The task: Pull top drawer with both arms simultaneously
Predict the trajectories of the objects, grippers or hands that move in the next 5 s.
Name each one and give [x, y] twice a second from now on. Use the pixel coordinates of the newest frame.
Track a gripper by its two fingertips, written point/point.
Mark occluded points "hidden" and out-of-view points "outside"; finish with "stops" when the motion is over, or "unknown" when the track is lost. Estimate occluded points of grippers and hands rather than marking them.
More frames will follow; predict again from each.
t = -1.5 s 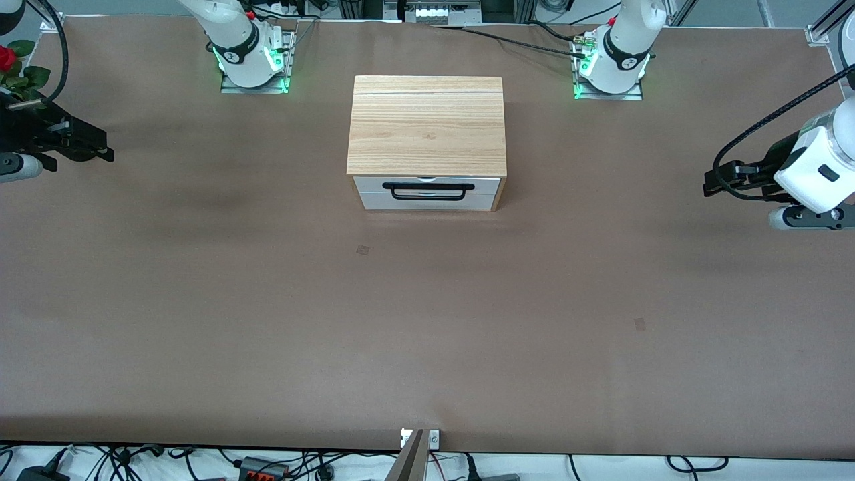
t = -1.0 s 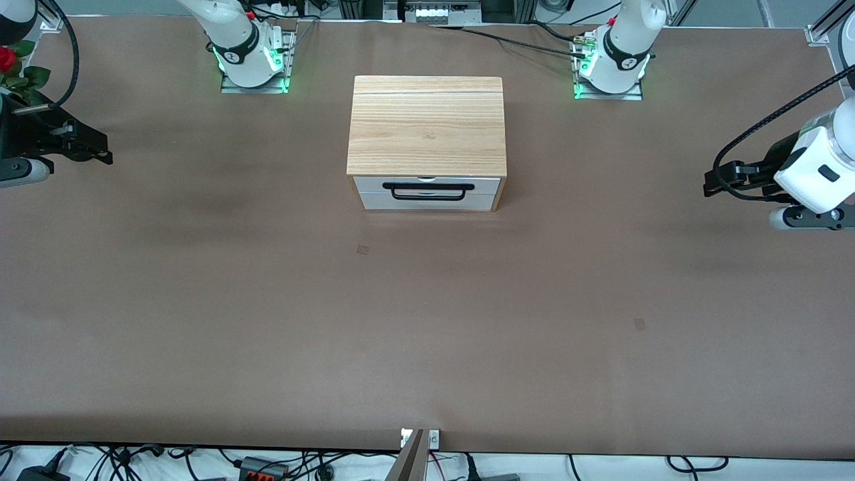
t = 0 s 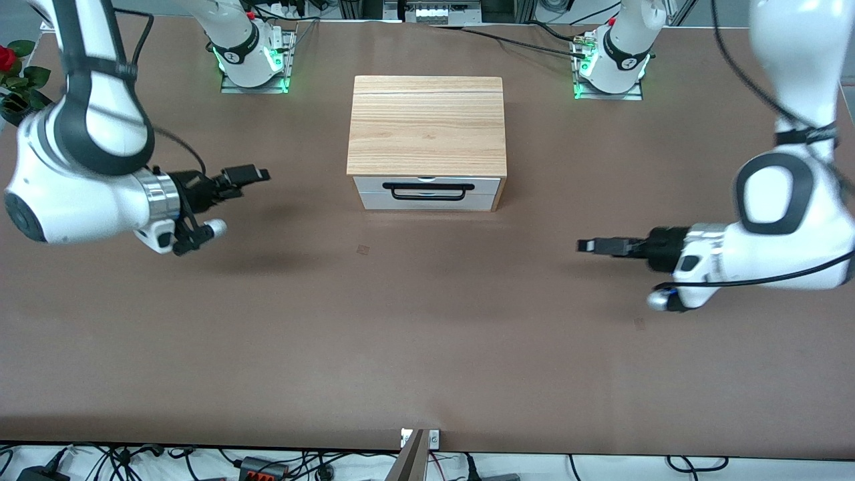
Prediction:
white-fronted wooden drawer with black handle: [427, 142] [427, 142] [427, 142] [427, 142] [427, 142] [427, 142] [427, 142] [427, 142] [427, 143] [427, 151] [427, 160]
robot's left gripper: [577, 245]/[602, 248] [514, 247]/[527, 263] [490, 229]/[494, 243] [474, 213]/[474, 223] [464, 197]/[462, 209] [457, 188]/[455, 198] [454, 188]/[452, 194] [453, 190]/[452, 193] [453, 191]/[452, 194] [453, 199]/[452, 201] [454, 213]/[454, 215]
robot's right gripper: [240, 191]/[266, 175] [313, 211]/[319, 193] [384, 206]/[387, 189] [397, 204]/[399, 194] [404, 199]/[405, 193] [406, 196]/[407, 193] [407, 196]/[407, 193] [407, 196]/[407, 193] [407, 197]/[407, 194] [407, 204]/[407, 201] [407, 219]/[408, 216]

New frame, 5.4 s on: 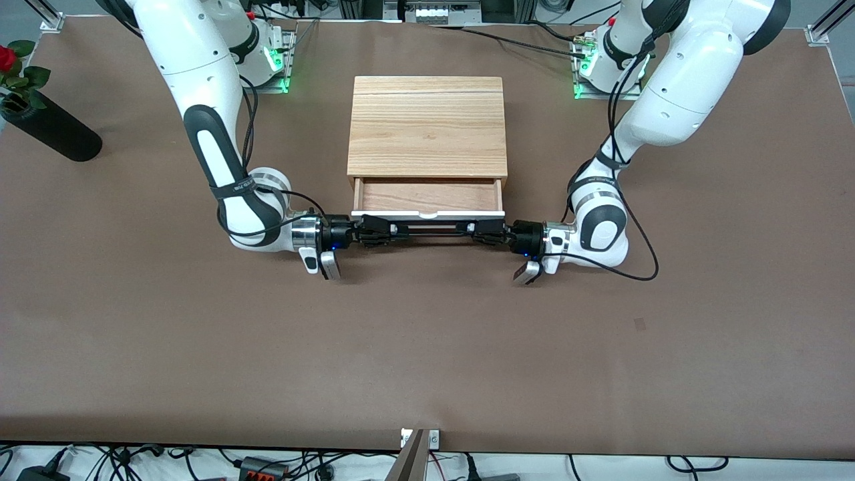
robot's left gripper: [455, 228]/[454, 230] [453, 237]/[453, 239] [458, 247]/[456, 252] [482, 254]/[479, 264] [485, 252]/[483, 262] [500, 254]/[506, 264] [536, 253]/[555, 264] [576, 239]/[607, 248] [643, 224]/[688, 232] [694, 178]/[746, 178] [693, 173]/[746, 173]
robot's right gripper: [407, 233]/[408, 230] [407, 239]/[408, 234] [403, 242]/[405, 227] [404, 241]/[405, 226] [379, 243]/[388, 224] [335, 256]/[360, 233] [255, 256]/[293, 233] [165, 233]/[215, 215] [86, 190]/[142, 176] [79, 160]/[131, 158] [59, 154]/[110, 158]

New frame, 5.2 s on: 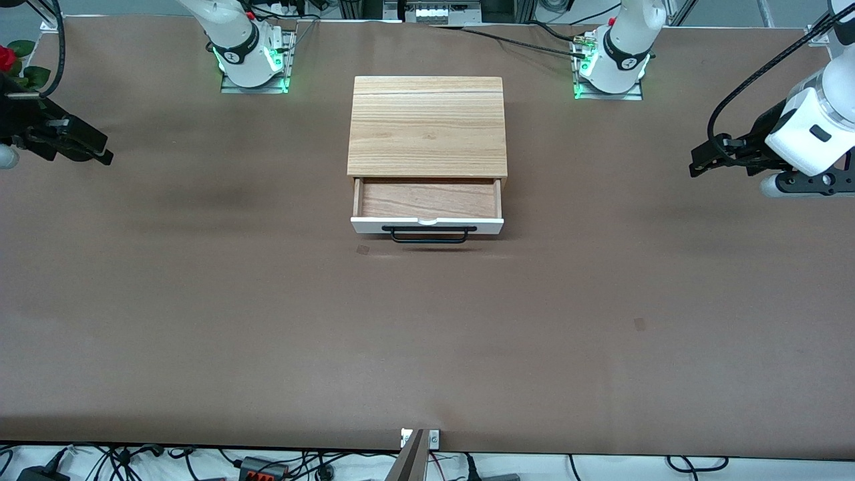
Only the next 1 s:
robot's left gripper: [692, 172]/[744, 171] [682, 154]/[733, 154] [682, 154]/[733, 153]

